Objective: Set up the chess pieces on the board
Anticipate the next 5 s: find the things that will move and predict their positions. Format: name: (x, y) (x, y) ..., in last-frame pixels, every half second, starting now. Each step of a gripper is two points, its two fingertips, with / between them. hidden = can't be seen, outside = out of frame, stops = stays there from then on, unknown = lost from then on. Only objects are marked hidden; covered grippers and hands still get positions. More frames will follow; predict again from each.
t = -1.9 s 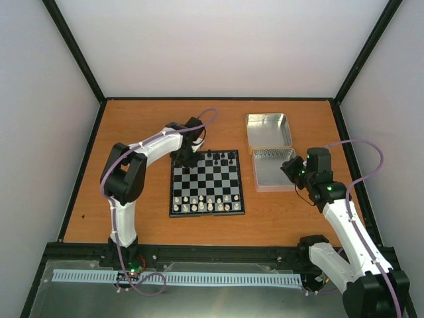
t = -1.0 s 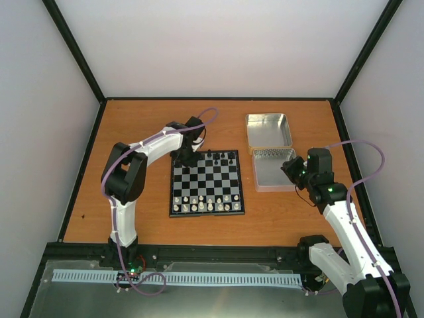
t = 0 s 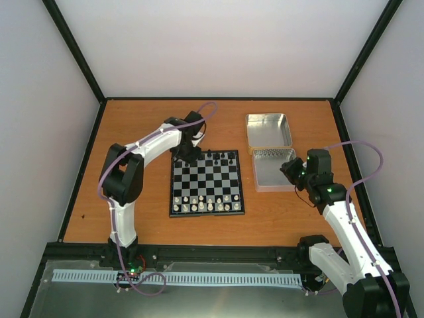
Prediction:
black pawn: hidden hidden (224, 166) (217, 164) (212, 157) (215, 146) (213, 148) (210, 149) (209, 149) (206, 156) (207, 159)
left gripper: (183, 160)/(190, 161) (190, 161)/(193, 163) (197, 161)/(196, 164) (204, 158)/(202, 162) (210, 156)/(208, 159) (208, 157)/(206, 160) (211, 154)/(210, 158) (212, 152)/(210, 155) (211, 153)/(210, 156) (210, 159)/(209, 163) (210, 161)/(209, 165)
right gripper: (280, 169)/(282, 166) (256, 167)/(258, 166) (233, 165)/(234, 167) (217, 162)/(217, 166) (212, 155)/(212, 158) (215, 141)/(216, 145) (212, 144)/(213, 148) (209, 146)/(210, 150) (206, 144)/(209, 148) (204, 154)/(206, 157) (207, 157)/(208, 159)

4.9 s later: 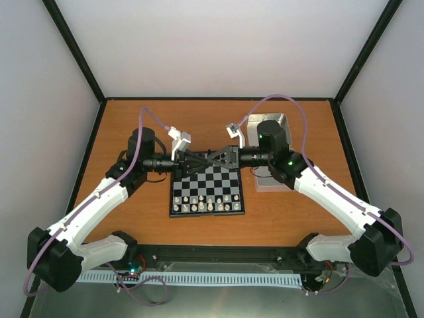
black pawn: (207, 159) (208, 154) hidden hidden hidden hidden hidden hidden (193, 164) stops
left gripper: (211, 162)/(209, 165) (206, 157)/(205, 162) (159, 148)/(155, 151) (156, 148)/(152, 151) (156, 148)/(152, 151) (157, 148)/(153, 151) (157, 148)/(153, 151) (158, 148)/(154, 151) (159, 149)/(155, 151) (161, 149)/(157, 151) (163, 150)/(158, 152)
right gripper: (207, 157)/(207, 160) (207, 152)/(209, 156) (200, 169)/(203, 171) (190, 170)/(194, 172) (190, 170)/(193, 170) (190, 168)/(194, 168) (190, 168)/(194, 168) (188, 165)/(193, 166) (236, 155)/(239, 157) (270, 164)/(274, 166) (276, 163)/(281, 165)

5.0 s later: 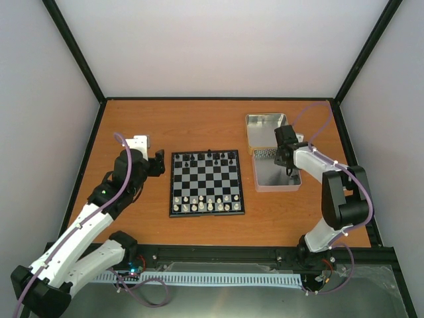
black pawn: hidden hidden hidden hidden hidden hidden hidden (220, 173) (208, 172) (207, 174) (206, 175)
left gripper: (163, 150)/(158, 152) (165, 150)/(160, 152) (165, 150)/(161, 152) (166, 150)/(161, 152) (166, 150)/(161, 152) (169, 152)/(164, 153) (190, 161)/(188, 166) (205, 171)/(205, 173) stops
right gripper: (276, 162)/(282, 165) (282, 159)/(288, 163) (287, 168)/(293, 168) (290, 171)/(295, 169) (292, 170)/(295, 168) (277, 161)/(279, 162) (250, 160)/(251, 163) (219, 172)/(220, 174) (208, 171)/(209, 174) (206, 173)/(208, 176) (205, 174)/(207, 177)

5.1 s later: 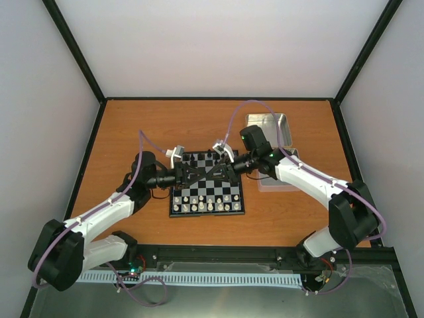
black pawn: (206, 175) (207, 178) (206, 166) (205, 165) (204, 165) (203, 165) hidden hidden hidden hidden hidden
left gripper: (207, 172)/(205, 175) (205, 171)/(204, 174) (205, 166)/(204, 168) (204, 163)/(203, 167) (203, 161)/(202, 165) (193, 157)/(194, 164) (172, 151)/(176, 161) (162, 152)/(165, 163) stops
right gripper: (205, 174)/(207, 177) (207, 176)/(207, 180) (206, 165)/(207, 167) (205, 164)/(205, 167) (204, 164)/(204, 166) (205, 162)/(205, 165) (205, 161)/(207, 164) (200, 163)/(203, 164) (199, 163)/(203, 164) (199, 163)/(204, 163) (201, 162)/(208, 162)

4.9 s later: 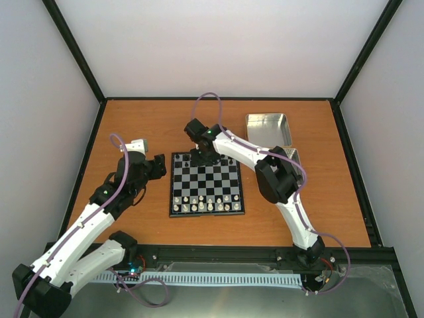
pink metal tin: (279, 170) (279, 170) (279, 171) (279, 174) (279, 176) (275, 179) stops
black pawn: hidden hidden (297, 177) hidden hidden (290, 191) hidden hidden hidden hidden hidden
left gripper: (164, 154)/(166, 164) (165, 154)/(166, 165) (167, 154)/(168, 165) (169, 154)/(170, 165) (171, 154)/(173, 165) (173, 155)/(174, 165) (174, 155)/(174, 166) (173, 154)/(174, 165) (173, 152)/(175, 163) (173, 151)/(175, 162) (173, 149)/(175, 160)
right gripper: (198, 162)/(205, 162) (230, 157)/(233, 160) (251, 159)/(252, 164) (255, 172)/(256, 177) (259, 184)/(261, 190) (255, 187)/(257, 192) (258, 187)/(261, 193) (264, 188)/(266, 192) (266, 188)/(269, 192) (268, 188)/(272, 191) (270, 188)/(275, 190)

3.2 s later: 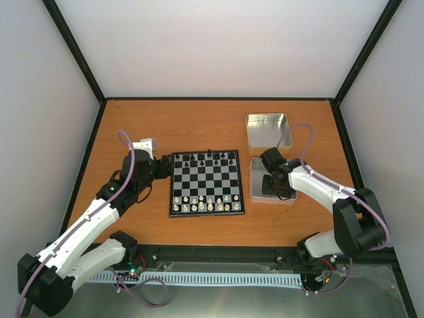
left gripper: (174, 155)/(174, 166) (173, 153)/(174, 164) (173, 152)/(175, 163) (173, 150)/(175, 161) (173, 148)/(175, 160) (173, 146)/(175, 158) (172, 145)/(175, 157) (172, 143)/(176, 155) (171, 143)/(174, 156) (169, 145)/(172, 157) (168, 146)/(172, 158)
right gripper: (263, 187)/(265, 193) (265, 188)/(268, 192) (267, 188)/(270, 191) (269, 188)/(273, 191) (271, 188)/(276, 190) (273, 188)/(279, 189) (276, 189)/(281, 188) (278, 189)/(284, 188) (277, 191)/(284, 189) (276, 193)/(282, 192) (274, 195)/(280, 194)

